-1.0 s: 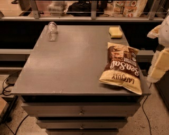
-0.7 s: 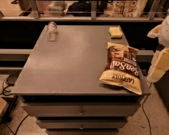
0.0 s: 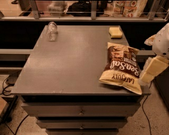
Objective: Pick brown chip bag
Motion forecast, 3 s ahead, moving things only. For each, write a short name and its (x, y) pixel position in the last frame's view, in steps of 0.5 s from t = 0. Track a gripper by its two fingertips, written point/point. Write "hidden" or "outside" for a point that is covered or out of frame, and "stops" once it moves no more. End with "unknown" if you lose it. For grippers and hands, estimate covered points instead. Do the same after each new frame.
brown chip bag: (122, 67) (122, 67) (122, 67) (122, 65) (121, 62) (118, 57) (114, 51)
robot gripper: (142, 84)/(145, 43) (133, 85)/(138, 50) (125, 87)/(132, 58) (122, 80)/(129, 62) (125, 72)/(128, 66) (123, 61)/(125, 56) (122, 50)/(123, 46)

